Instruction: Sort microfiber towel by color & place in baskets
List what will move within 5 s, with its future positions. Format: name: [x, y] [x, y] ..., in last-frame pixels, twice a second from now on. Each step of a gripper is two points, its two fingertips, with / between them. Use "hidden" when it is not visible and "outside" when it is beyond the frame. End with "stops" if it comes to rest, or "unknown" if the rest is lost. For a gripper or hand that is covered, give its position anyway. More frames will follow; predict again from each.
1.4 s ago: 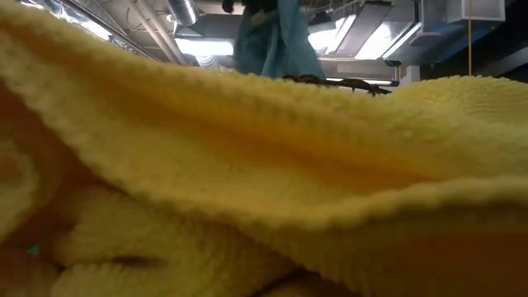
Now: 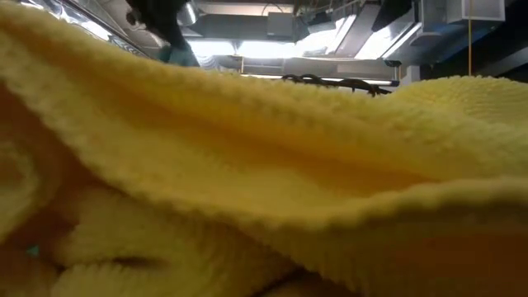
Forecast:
robot's left gripper: [186, 50]/[186, 50] [180, 116]/[180, 116] [154, 150]/[154, 150] [157, 149]/[159, 151] [170, 133]/[173, 132] [196, 99]/[200, 96] [189, 121]/[194, 121] [153, 168]/[158, 170] [160, 165]/[165, 166] [156, 141]/[161, 141] [153, 140]/[158, 138]
robot's right gripper: [377, 28]/[371, 37] [378, 33]/[372, 41] [378, 33]/[372, 41] [380, 31]/[373, 40] [388, 37]/[379, 46] [403, 86]/[392, 92] [406, 106]/[395, 110] stops

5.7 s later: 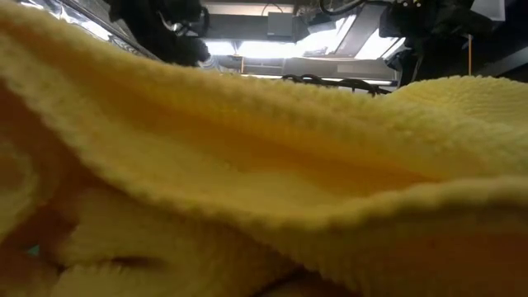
robot's left gripper: [192, 112]/[198, 110] [178, 161]/[184, 163] [181, 152]/[186, 152] [188, 107]/[193, 104] [192, 98]/[197, 95] stops
robot's right gripper: [404, 105]/[392, 109] [404, 105]/[393, 109] [406, 107]/[395, 111] [422, 121]/[413, 123] [449, 144]/[435, 148] [478, 125]/[459, 139] [500, 131]/[473, 146] [501, 153]/[473, 159] [497, 154]/[477, 159] [487, 156]/[485, 156] [441, 96]/[441, 96]

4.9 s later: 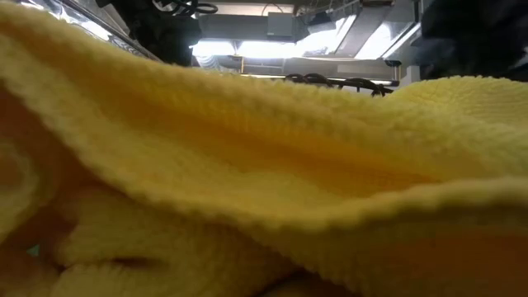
gray microfiber towel: hidden [401, 59] [387, 55] [373, 50] [362, 46] [362, 46] [362, 46] [361, 46] [354, 47] [346, 47] [342, 48]
robot's left gripper: [192, 98]/[197, 94] [215, 80]/[221, 75] [249, 26]/[252, 16] [259, 7]/outside [271, 20]/[274, 11] [286, 13]/[289, 2] [288, 12]/outside [315, 9]/outside [325, 5]/outside [325, 2]/outside outside
robot's right gripper: [455, 114]/[455, 114] [396, 0]/[396, 0] outside outside outside outside outside outside outside outside outside

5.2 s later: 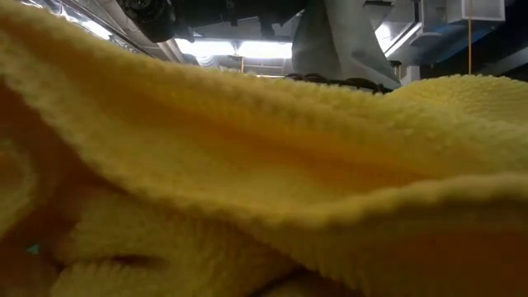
gray microfiber towel: [340, 48] [343, 47] [342, 47] [328, 44] [241, 28] [195, 27] [188, 37] [196, 52] [177, 49] [174, 57] [176, 77]
robot's left gripper: outside outside outside outside outside outside outside outside outside [184, 9]/[184, 9] [201, 45]/[201, 45]
robot's right gripper: outside outside outside outside outside [346, 28]/[345, 35] [338, 49]/[334, 59] [342, 67]/[338, 76] stops

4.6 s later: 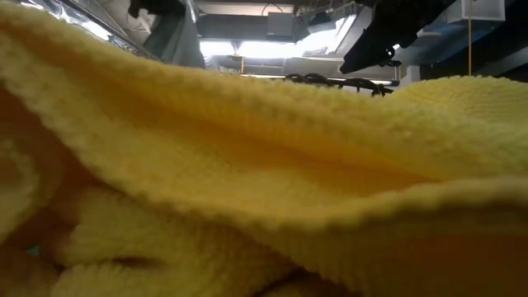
gray microfiber towel: [175, 59] [177, 81] hidden hidden hidden hidden hidden hidden hidden hidden hidden
robot's left gripper: [189, 14]/[189, 14] [199, 54]/[199, 54] [191, 99]/[191, 99] [171, 145]/[171, 145] [160, 175]/[160, 175] [159, 175]/[158, 178] [167, 157]/[167, 161] [170, 134]/[170, 135] [182, 123]/[183, 124] [190, 124]/[194, 125] [174, 144]/[177, 145]

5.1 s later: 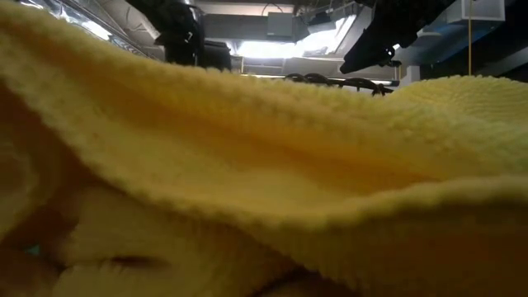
robot's left gripper: [176, 144]/[179, 145] [183, 142]/[185, 143] [186, 149]/[187, 150] [173, 165]/[175, 167] [183, 152]/[186, 154] [180, 135]/[182, 136] [174, 113]/[175, 114] [144, 113]/[143, 114] [135, 144]/[135, 146] [158, 146]/[159, 148] [155, 154]/[158, 157]

